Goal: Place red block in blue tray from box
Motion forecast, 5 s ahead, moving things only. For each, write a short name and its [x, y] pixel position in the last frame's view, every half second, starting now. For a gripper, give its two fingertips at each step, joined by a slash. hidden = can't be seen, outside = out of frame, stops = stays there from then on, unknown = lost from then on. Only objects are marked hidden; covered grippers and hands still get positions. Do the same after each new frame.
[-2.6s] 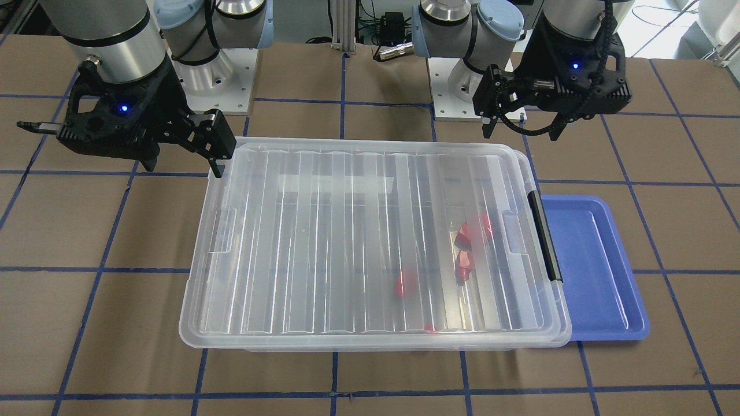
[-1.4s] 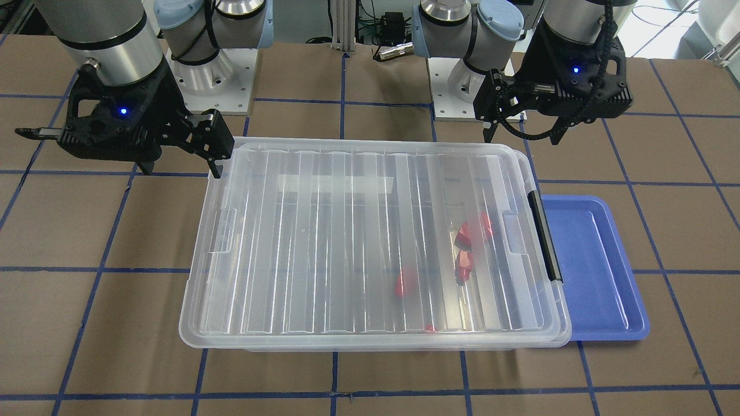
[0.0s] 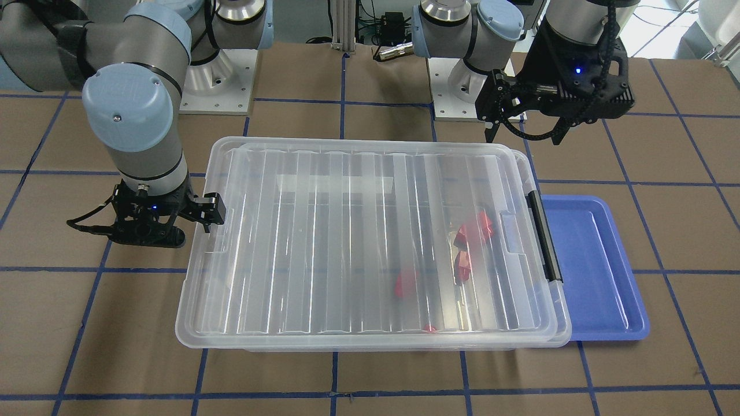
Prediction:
clear plastic box lid: [369, 238] [328, 238] [287, 238] [252, 238] stops
robot's left gripper: [551, 140]/[490, 138] [551, 141]/[490, 139] [551, 141]/[490, 140] [551, 141]/[491, 140] [551, 141]/[490, 140] [549, 143]/[489, 141] [546, 153]/[487, 149] [520, 206]/[470, 200] [507, 238]/[461, 234] [494, 249]/[452, 245] [487, 253]/[447, 249]
robot's right gripper: [205, 226]/[151, 222] [165, 232]/[107, 225] [100, 233]/[39, 225] [82, 232]/[20, 224] [116, 200]/[52, 197] [169, 159]/[105, 158] [181, 153]/[118, 152] [173, 153]/[108, 152] stops

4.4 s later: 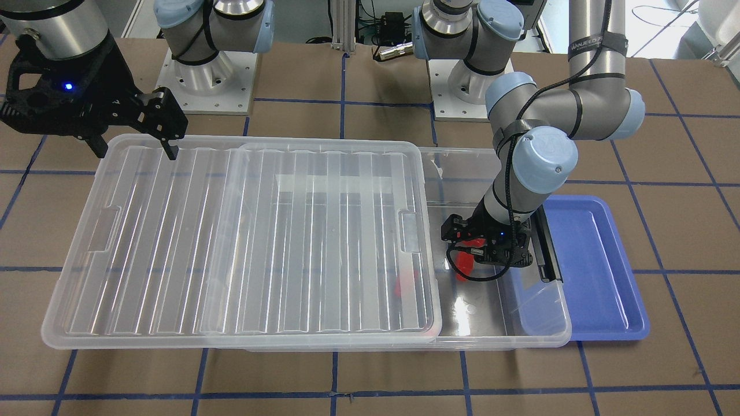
clear plastic box lid: [252, 238] [252, 238] [252, 238] [252, 238] [252, 238] [252, 238] [252, 238] [252, 238] [252, 238] [271, 238] [296, 238]
red block: [464, 266] [464, 266] [464, 266] [472, 265] [524, 253] [576, 240] [593, 241] [585, 253] [577, 265] stops
robot's left gripper: [495, 248]/[453, 244] [488, 251]/[447, 248] [481, 258]/[447, 255] [473, 261]/[459, 259] [493, 243]/[476, 241] [566, 220]/[546, 219] [615, 236]/[598, 234] [599, 257]/[584, 255] [601, 260]/[576, 256] [617, 232]/[567, 223] [543, 172]/[484, 166]
robot's right gripper: [172, 155]/[107, 153] [174, 155]/[109, 154] [175, 155]/[110, 154] [174, 155]/[109, 154] [174, 156]/[109, 154] [171, 159]/[106, 157] [106, 165]/[42, 163] [55, 174]/outside [64, 193]/[10, 192] [75, 205]/[24, 204] [97, 214]/[47, 211]

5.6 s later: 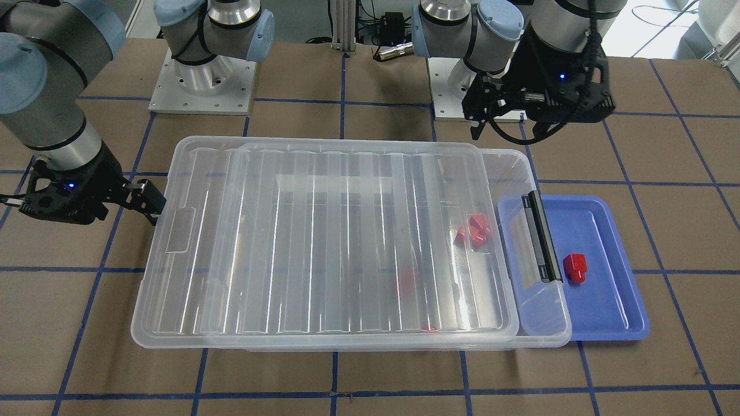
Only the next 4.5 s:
clear plastic box lid: [326, 238] [342, 238] [358, 238] stops
robot's left gripper: [533, 135]/[476, 135] [532, 137]/[475, 138] [538, 139]/[479, 144] [538, 143]/[480, 147] [546, 144]/[488, 147] [543, 139]/[486, 141] [542, 146]/[485, 147] stops
robot's right gripper: [157, 221]/[108, 215] [191, 222]/[141, 217] [178, 214]/[124, 209] [203, 164]/[142, 157] [226, 161]/[165, 155] stops

